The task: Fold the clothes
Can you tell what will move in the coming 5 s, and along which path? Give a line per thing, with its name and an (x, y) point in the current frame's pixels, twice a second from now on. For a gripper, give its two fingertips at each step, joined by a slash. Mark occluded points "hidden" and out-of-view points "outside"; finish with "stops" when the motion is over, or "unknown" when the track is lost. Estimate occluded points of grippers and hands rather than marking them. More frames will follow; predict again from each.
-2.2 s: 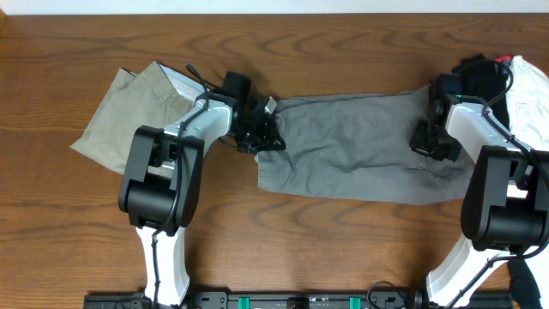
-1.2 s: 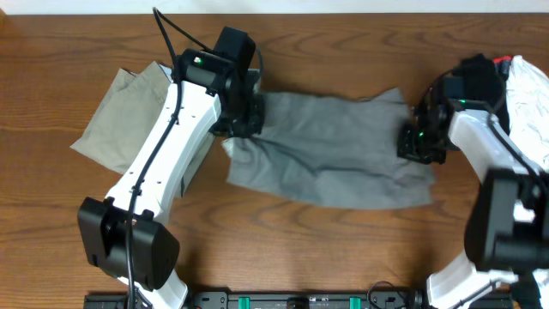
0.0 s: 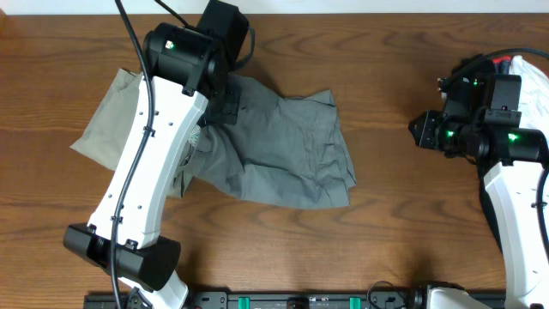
grey shorts: (270, 146) (300, 146) (308, 144) (317, 143) (320, 142) (320, 142) (320, 142) (320, 142) (328, 145) (337, 148) (340, 148)
robot's left gripper: (207, 112)/(208, 112) (264, 115)/(265, 115) (309, 123)/(314, 124) (327, 128)/(352, 134) (259, 101)/(284, 103) (274, 169)/(292, 172) (267, 197)/(279, 199) (289, 123)/(303, 127) (283, 164)/(296, 167) (275, 174)/(293, 178) (265, 125)/(296, 130)
robot's right gripper: (410, 125)/(416, 126) (410, 125)/(416, 126) (409, 127)/(416, 129) (409, 128)/(416, 129) (367, 135)/(377, 134) (351, 159)/(355, 159) (380, 154)/(385, 155) (335, 125)/(338, 125) (347, 140)/(350, 140) (384, 137)/(391, 138) (388, 114)/(401, 116)

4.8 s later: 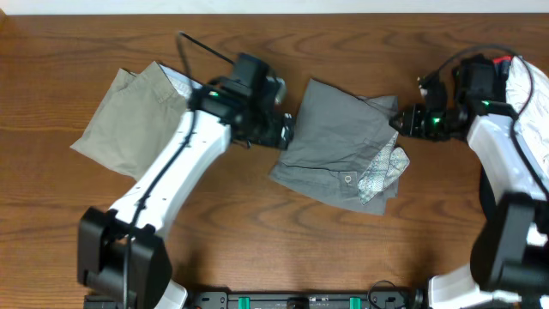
grey shorts: (340, 148) (340, 148) (350, 151) (347, 149) (272, 91) (199, 100) (176, 99) (153, 113) (142, 131) (137, 143) (133, 155)
folded khaki shorts: (152, 126) (152, 126) (152, 126) (152, 126) (152, 126) (144, 135) (135, 141) (123, 152) (117, 161) stops
robot's left gripper: (259, 126)/(292, 133) (274, 135)/(301, 136) (297, 140)/(319, 143) (314, 153)/(315, 153) (251, 75)/(252, 75) (156, 109)/(157, 108) (143, 98)/(144, 98) (115, 113)/(115, 113) (112, 123)/(112, 122) (95, 106)/(96, 106) (85, 161)/(86, 161)
robot's right gripper: (390, 119)/(402, 121) (383, 122)/(396, 123) (376, 124)/(388, 124) stops

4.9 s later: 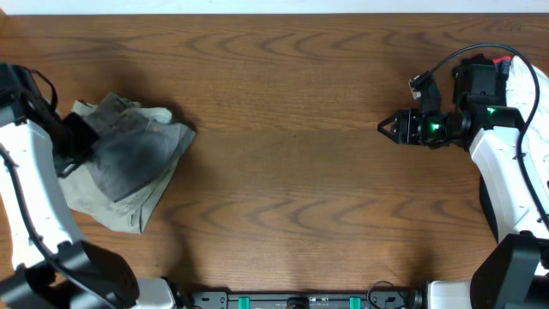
grey shorts: (133, 153) (131, 166) (130, 173) (131, 173) (143, 163) (175, 128) (179, 127) (180, 127) (177, 125) (163, 124) (154, 124)
folded khaki shorts: (115, 163) (114, 164) (113, 165) (113, 165) (118, 155) (145, 120) (150, 118) (152, 118) (148, 117) (135, 116) (128, 116)
robot's left gripper: (87, 159)/(88, 158) (80, 181)/(98, 166) (70, 176)/(98, 154) (107, 170)/(109, 168) (123, 159)/(124, 158) (161, 121)/(161, 120) (158, 123)/(166, 113) (198, 115)/(199, 115) (188, 125)/(188, 125) (162, 124)/(163, 124) (150, 128)/(173, 119)

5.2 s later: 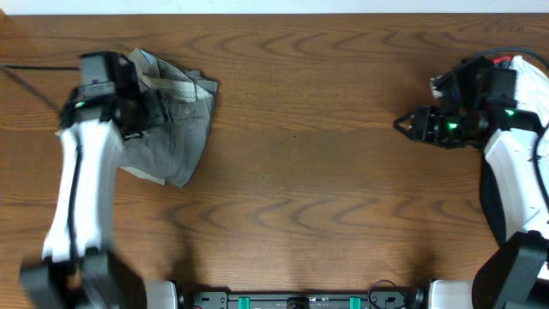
robot's left gripper: (141, 112)/(169, 104) (134, 153)/(185, 157) (124, 189)/(180, 191) stops
robot's right gripper: (399, 122)/(413, 126) (423, 119)/(449, 112) (412, 156)/(459, 138) (372, 173)/(409, 143) (395, 192)/(449, 160) (384, 198)/(431, 177) (371, 191)/(414, 171) (377, 181)/(426, 159) (370, 188)/(413, 167) stops

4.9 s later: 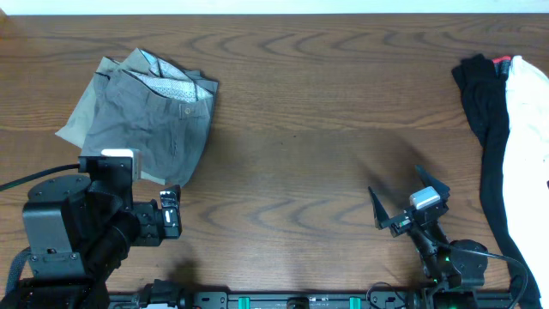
robot's left gripper: (123, 184)/(179, 186) (115, 158)/(174, 161) (126, 153)/(182, 157) (139, 160)/(191, 164) (153, 168)/(199, 172) stops

